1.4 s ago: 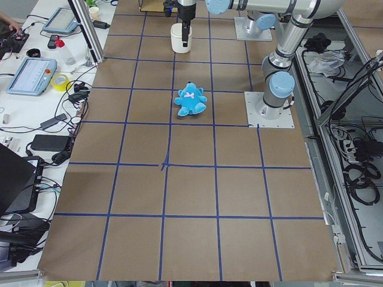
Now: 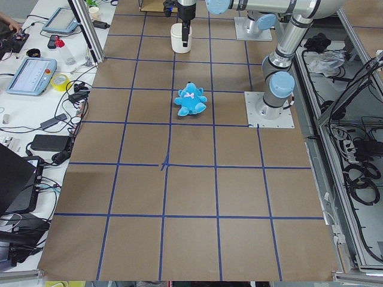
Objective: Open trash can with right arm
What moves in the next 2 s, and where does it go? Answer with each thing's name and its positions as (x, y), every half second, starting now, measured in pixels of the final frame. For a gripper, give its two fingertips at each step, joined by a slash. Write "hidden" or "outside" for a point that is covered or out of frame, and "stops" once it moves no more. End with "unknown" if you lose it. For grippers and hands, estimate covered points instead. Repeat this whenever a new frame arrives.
left gripper: (179, 19)/(181, 19) (179, 22)/(181, 22) (179, 26)/(181, 26) (180, 27)/(181, 27) (180, 20)/(181, 20)

